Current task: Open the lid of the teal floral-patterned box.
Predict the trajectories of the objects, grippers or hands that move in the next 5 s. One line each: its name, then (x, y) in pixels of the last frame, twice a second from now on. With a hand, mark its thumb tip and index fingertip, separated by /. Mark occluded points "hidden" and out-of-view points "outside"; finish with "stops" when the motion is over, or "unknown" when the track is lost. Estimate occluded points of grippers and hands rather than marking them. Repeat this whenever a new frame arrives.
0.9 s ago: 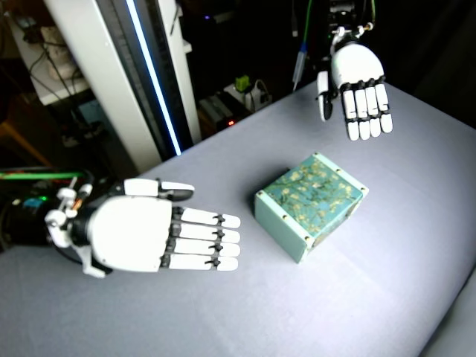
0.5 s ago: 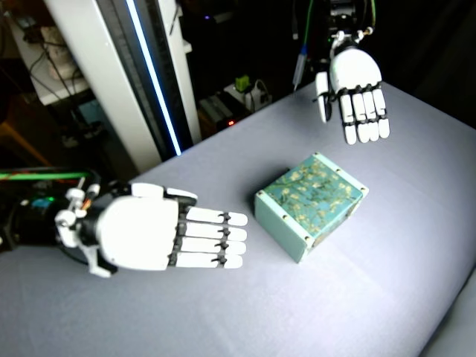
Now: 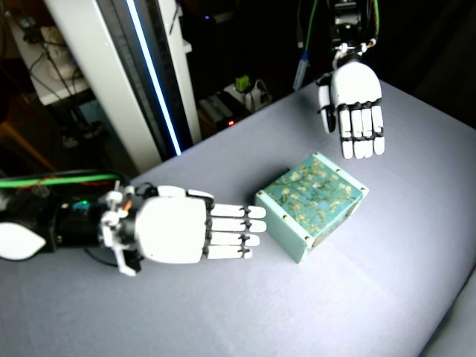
teal floral-patterned box: (310, 205) (310, 205) (311, 205) (312, 204) (312, 203) (310, 205) (310, 205) (310, 205) (311, 205) (318, 204) (325, 205)
left robot hand: (213, 201)/(266, 213) (217, 203)/(268, 210) (218, 201)/(270, 208) (220, 198)/(272, 207) (221, 196)/(274, 206) (224, 180)/(282, 190) (215, 196)/(268, 212) (216, 200)/(266, 213) (217, 195)/(266, 210) (223, 187)/(274, 205) (235, 185)/(292, 208)
right robot hand: (329, 132)/(348, 158) (324, 138)/(341, 165) (323, 137)/(340, 165) (322, 137)/(339, 165) (321, 137)/(338, 164) (324, 132)/(341, 156) (323, 135)/(335, 164) (321, 142)/(329, 167) (322, 143)/(332, 168) (326, 141)/(346, 167) (333, 142)/(359, 161)

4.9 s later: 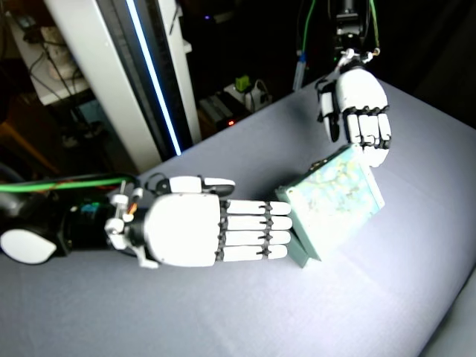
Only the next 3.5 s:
teal floral-patterned box: (325, 205) (329, 205) (330, 209) (332, 212) (333, 216) stops
left robot hand: (234, 185)/(291, 208) (243, 184)/(300, 209) (254, 196)/(313, 226) (265, 207)/(325, 242) (275, 217)/(337, 257) (277, 219)/(338, 258) (270, 220)/(331, 259) (260, 225)/(320, 265)
right robot hand: (333, 141)/(358, 161) (333, 144)/(370, 161) (335, 149)/(379, 169) (338, 154)/(388, 178) (342, 159)/(397, 185) (351, 160)/(397, 183) (355, 152)/(401, 170) (364, 140)/(414, 153)

